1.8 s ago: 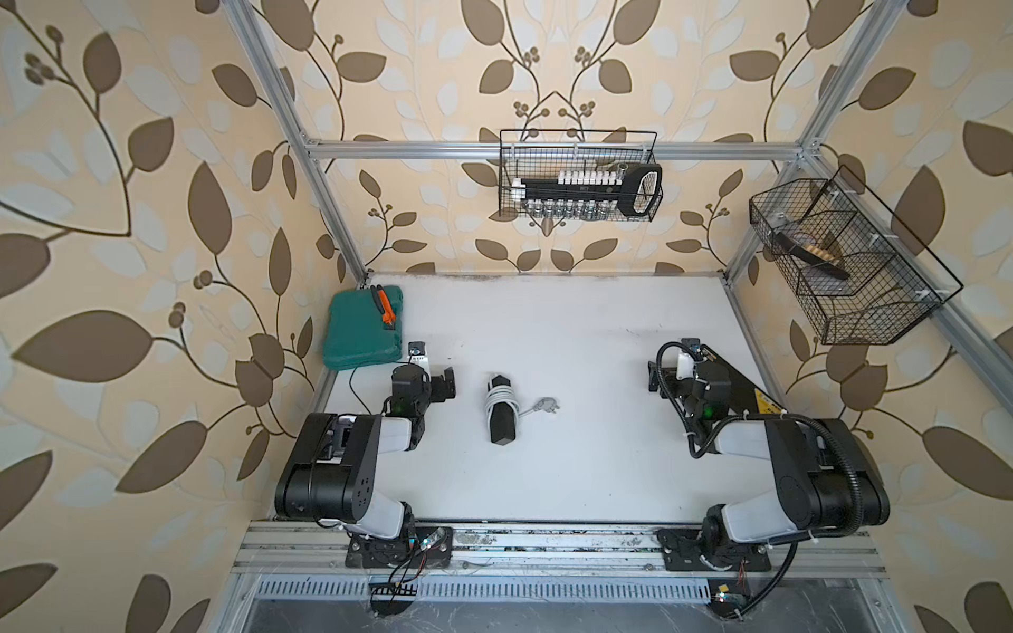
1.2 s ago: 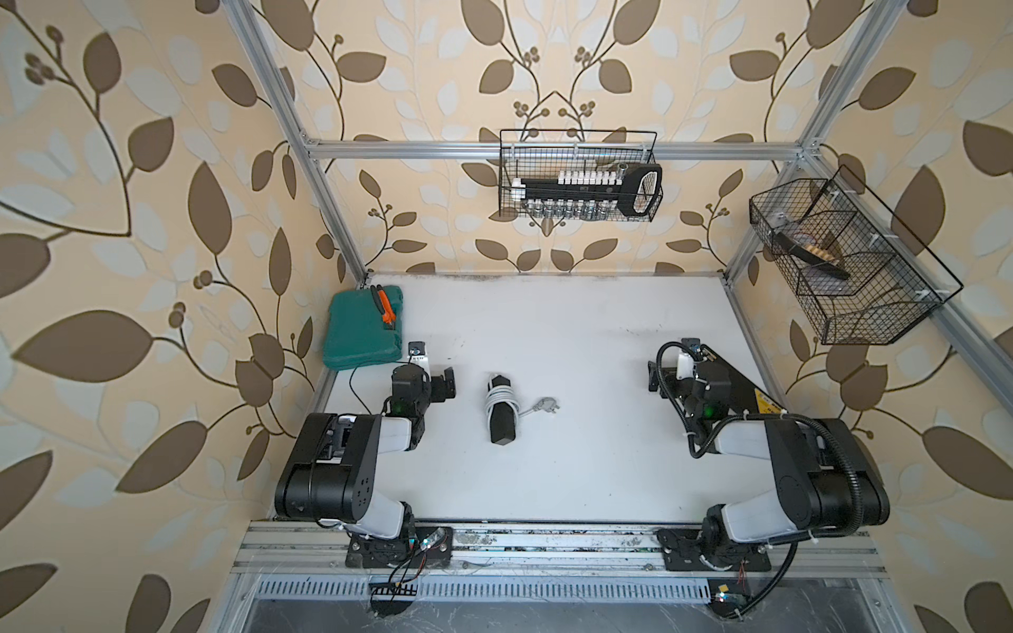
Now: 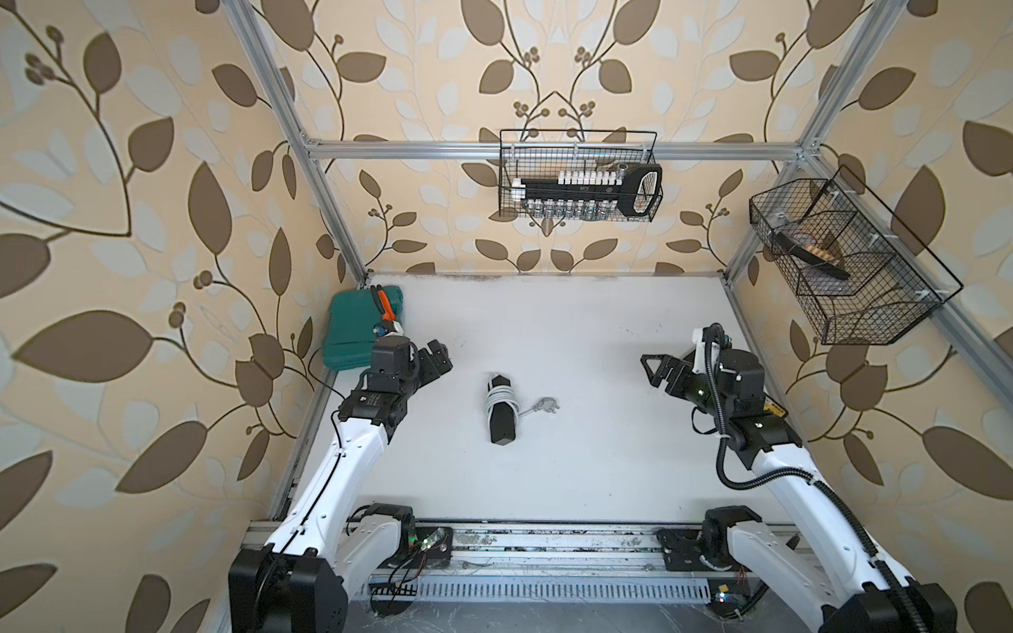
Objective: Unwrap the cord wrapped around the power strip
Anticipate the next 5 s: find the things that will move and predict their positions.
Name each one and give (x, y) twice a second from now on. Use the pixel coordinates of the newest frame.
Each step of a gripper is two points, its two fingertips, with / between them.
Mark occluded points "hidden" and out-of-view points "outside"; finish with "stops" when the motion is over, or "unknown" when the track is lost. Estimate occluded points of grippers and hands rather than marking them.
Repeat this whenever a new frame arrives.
black power strip: (502, 410) (502, 410) (502, 410) (502, 410) (502, 410) (503, 409) (498, 396) (511, 390) (529, 387) (539, 386) (544, 385)
white cord with plug: (508, 400) (508, 400) (508, 400) (508, 400) (508, 400) (509, 399) (505, 385) (521, 380) (542, 379) (553, 377) (558, 376)
robot's left gripper: (410, 368)/(445, 349) (465, 442)/(505, 438) (495, 429)/(529, 438) (492, 428)/(514, 437) (491, 428)/(508, 434) (492, 428)/(502, 432) (486, 410)/(497, 415) (491, 394)/(503, 404) (512, 385)/(522, 397) (522, 396)/(532, 408) (529, 403)/(539, 414)
robot's right gripper: (643, 358)/(673, 369) (613, 399)/(643, 405) (613, 406)/(644, 412) (614, 408)/(645, 414) (615, 410)/(646, 416) (616, 412)/(647, 418) (617, 417)/(649, 421) (599, 413)/(623, 403) (555, 429)/(572, 400) (546, 414)/(557, 393) (549, 398)/(557, 383)

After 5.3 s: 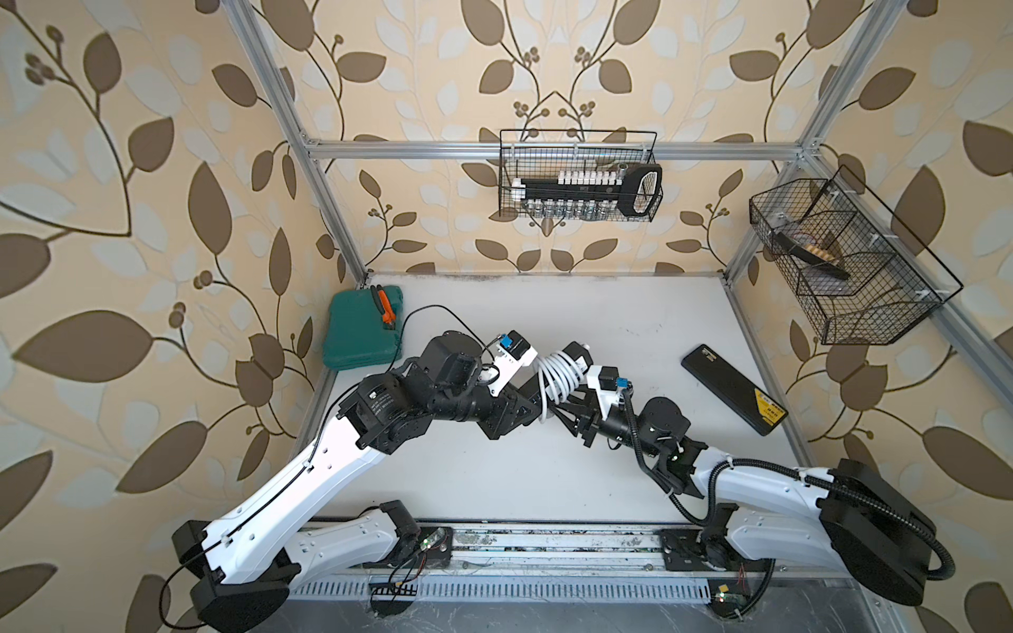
black power strip: (546, 385) (550, 382) (553, 380) (556, 387) (558, 410) (552, 405) (527, 372) (535, 356) (538, 361) (548, 364) (549, 372)
white cord with plug: (560, 375) (564, 374) (568, 373) (570, 379) (571, 398) (566, 392) (549, 369) (556, 356) (552, 356) (559, 358) (559, 366)
robot's left gripper: (529, 402)/(539, 412) (535, 391)/(545, 400) (541, 396)/(550, 405) (541, 402)/(550, 410) (540, 423)/(547, 432) (533, 431)/(540, 441) (512, 391)/(523, 396) (522, 378)/(531, 383) (522, 384)/(530, 390) (529, 386)/(537, 392) (530, 394)/(537, 400)
robot's right gripper: (547, 402)/(555, 388) (544, 405)/(552, 392) (538, 394)/(546, 381) (538, 392)/(542, 384) (553, 379)/(554, 377) (590, 355)/(592, 353) (603, 387)/(605, 386) (585, 408)/(587, 407) (578, 390)/(600, 382) (564, 411)/(575, 391) (542, 396)/(548, 384)

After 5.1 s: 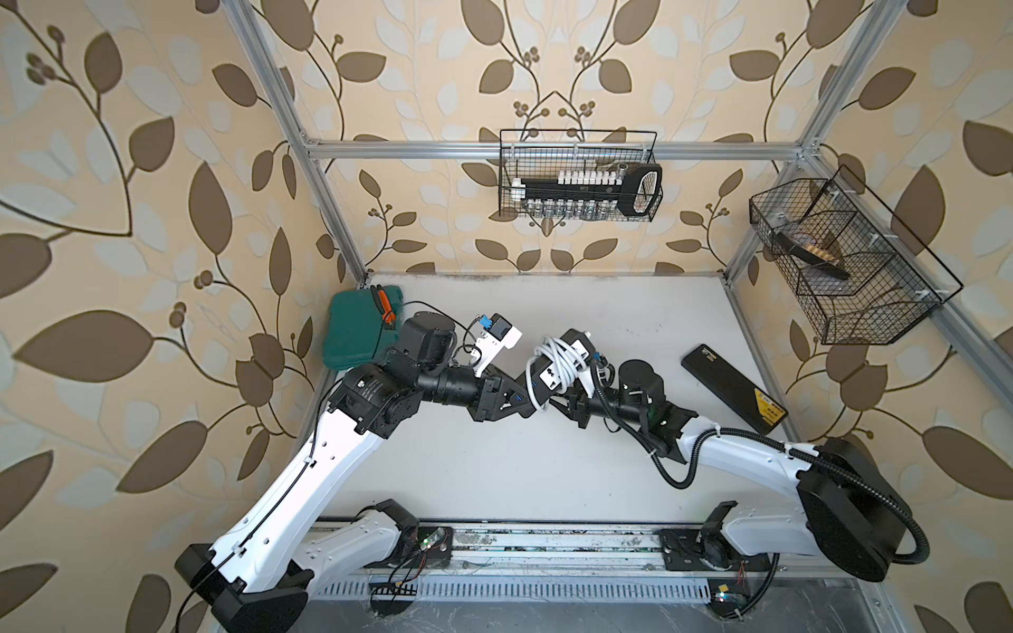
black power strip: (549, 373) (538, 381) (529, 364) (532, 339) (537, 346) (540, 355) (533, 373) (526, 377) (525, 345) (527, 334) (521, 341)
white cord with plug: (559, 367) (560, 371) (553, 365) (549, 351) (550, 353) (548, 358) (559, 362) (563, 366) (551, 371) (560, 391) (557, 393)
robot's left gripper: (530, 394)/(536, 401) (521, 416)/(527, 423) (513, 382)/(523, 386) (516, 352)/(526, 357) (522, 374)/(530, 379) (522, 377)/(529, 383) (512, 399)/(518, 407) (505, 399)/(513, 405) (509, 364)/(518, 368) (511, 359)/(520, 364) (507, 366)/(516, 372)
robot's right gripper: (541, 394)/(546, 385) (555, 349)/(556, 347) (594, 379)/(596, 377) (564, 454)/(580, 423) (537, 430)/(552, 403) (515, 416)/(523, 402) (528, 383)/(530, 380) (577, 319)/(581, 315) (575, 411)/(600, 393) (583, 423)/(608, 408) (560, 425)/(586, 417)

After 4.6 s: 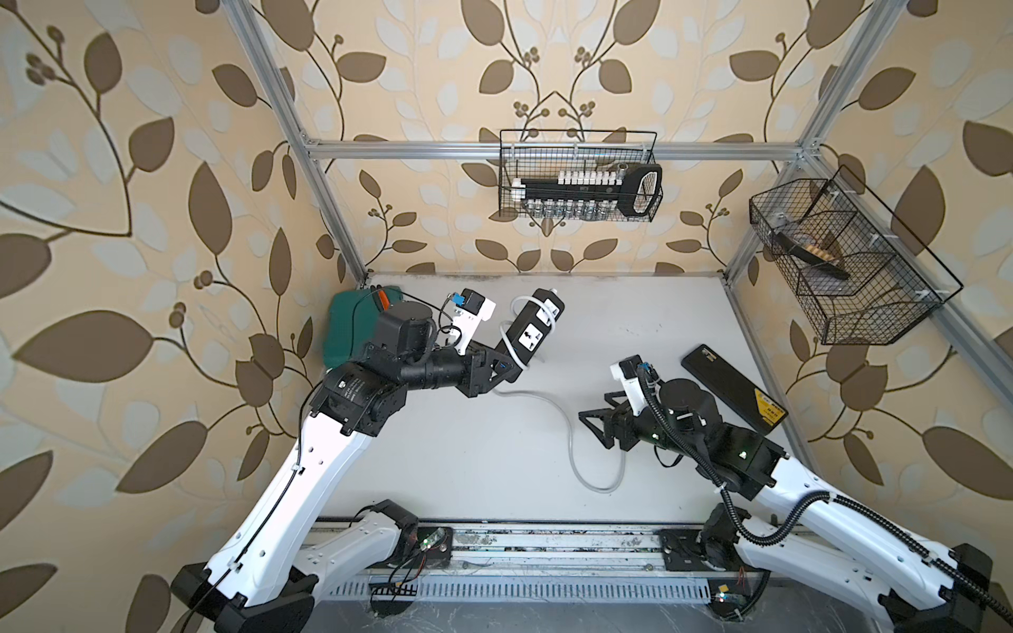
black power strip: (527, 334) (519, 343) (512, 350) (506, 351) (497, 358) (511, 368) (518, 381) (519, 394) (513, 388) (507, 366) (511, 358)
white cord with plug: (559, 391) (556, 394) (554, 391) (555, 369) (554, 353) (552, 355) (549, 360) (548, 363) (551, 367) (558, 376) (559, 381)
robot's left gripper: (510, 359)/(520, 365) (505, 367)/(515, 373) (498, 374)/(508, 379) (488, 378)/(498, 383) (484, 383)/(494, 389) (495, 391)/(504, 397) (499, 407)/(506, 415) (495, 421)/(502, 430) (492, 423)/(499, 431) (491, 387)/(501, 392) (496, 385)/(505, 390)
robot's right gripper: (580, 415)/(604, 399) (558, 432)/(585, 428) (565, 446)/(585, 441) (600, 366)/(602, 366) (584, 362)/(607, 361) (563, 383)/(578, 357) (542, 383)/(551, 354) (529, 360)/(531, 354) (553, 323)/(554, 320) (562, 413)/(572, 397) (575, 425)/(593, 396)

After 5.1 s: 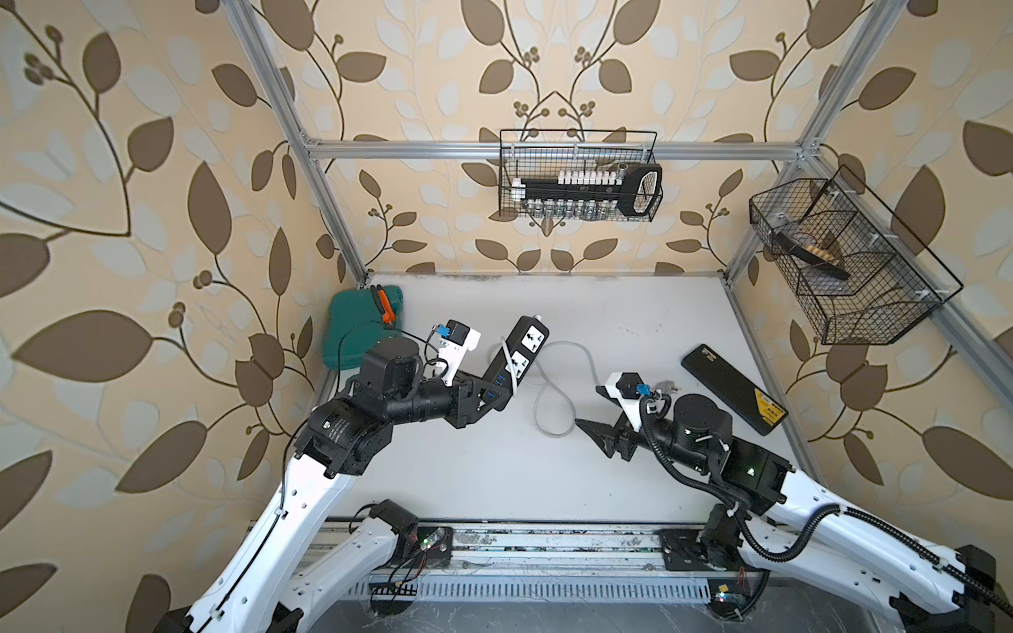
black power strip: (513, 359) (522, 367) (522, 372) (520, 384) (512, 362) (510, 364) (517, 399) (523, 414) (524, 420) (482, 419) (441, 433)
white cord with plug: (559, 381) (559, 381) (559, 381) (561, 371) (563, 376) (564, 382) (564, 390) (560, 397) (559, 401) (555, 408) (550, 414)
robot's left gripper: (498, 387)/(507, 392) (506, 392)/(514, 397) (505, 397)/(512, 403) (502, 412)/(509, 419) (494, 387)/(504, 391) (496, 385)/(506, 388) (498, 428)/(506, 430) (500, 439)/(507, 442) (497, 448)/(505, 450) (401, 386)/(448, 391) (355, 394)/(406, 380)
robot's right gripper: (576, 421)/(595, 391) (544, 409)/(558, 376) (521, 378)/(524, 373) (550, 319)/(551, 317) (568, 405)/(575, 388) (583, 409)/(605, 364) (545, 414)/(539, 369) (537, 424)/(524, 388) (534, 427)/(521, 404) (502, 426)/(500, 400) (441, 445)/(451, 425)

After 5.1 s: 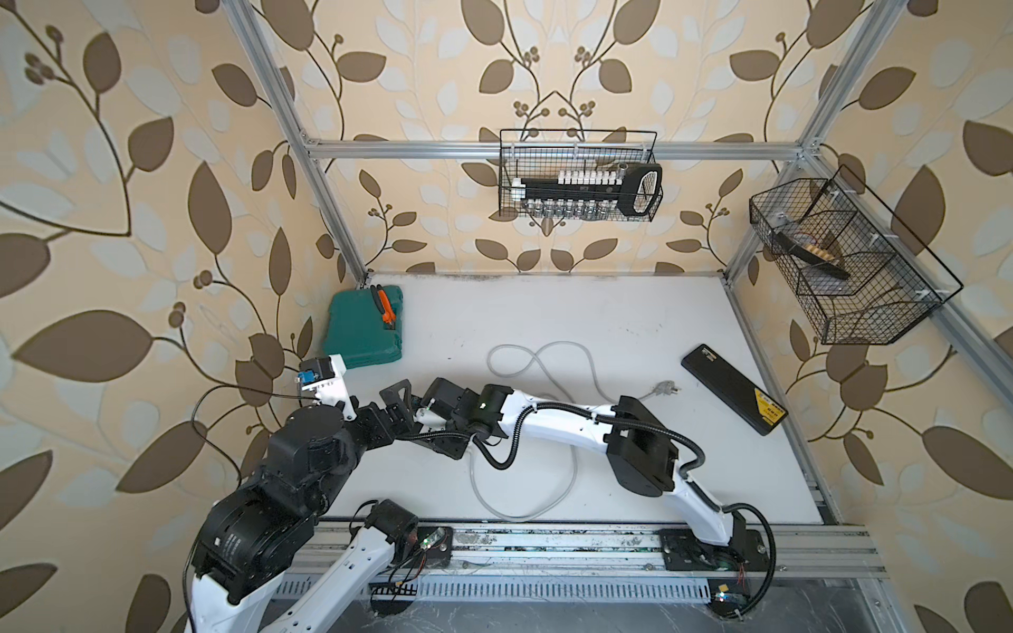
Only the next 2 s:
robot's left gripper: (360, 397)/(410, 383) (375, 410)/(422, 394) (380, 394)/(426, 375) (382, 387)/(426, 366) (382, 384)/(422, 367)
robot's right gripper: (436, 447)/(446, 428) (424, 449)/(443, 420) (427, 427)/(453, 393) (560, 370)/(597, 349) (654, 367)/(694, 367)

